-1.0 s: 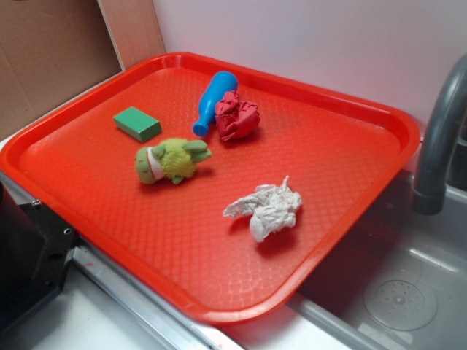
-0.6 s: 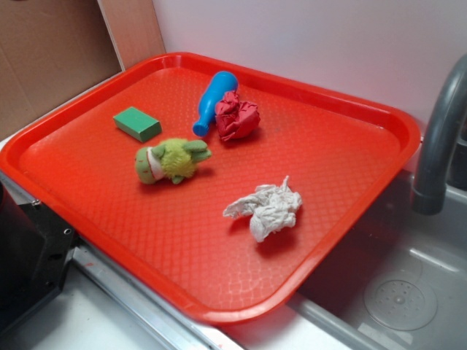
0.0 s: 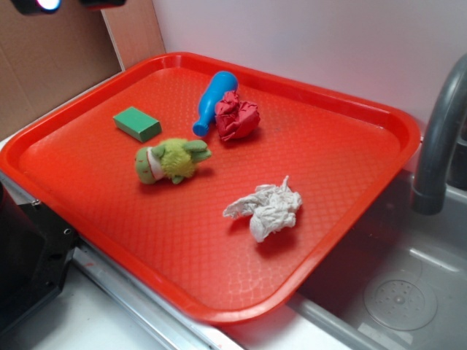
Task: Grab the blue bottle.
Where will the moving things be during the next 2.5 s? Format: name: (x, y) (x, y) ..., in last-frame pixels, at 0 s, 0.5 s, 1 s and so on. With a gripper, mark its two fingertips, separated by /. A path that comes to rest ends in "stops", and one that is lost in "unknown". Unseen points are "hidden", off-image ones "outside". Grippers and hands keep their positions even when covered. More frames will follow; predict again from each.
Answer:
blue plastic bottle: (217, 101) (217, 101) (217, 101) (214, 100) (210, 98) (207, 97)
robot's right gripper: (58, 14)/(112, 7) (118, 38)/(175, 25) (164, 74)/(216, 64) (188, 104)/(237, 98) (200, 108)/(237, 104) (193, 88)/(232, 88)

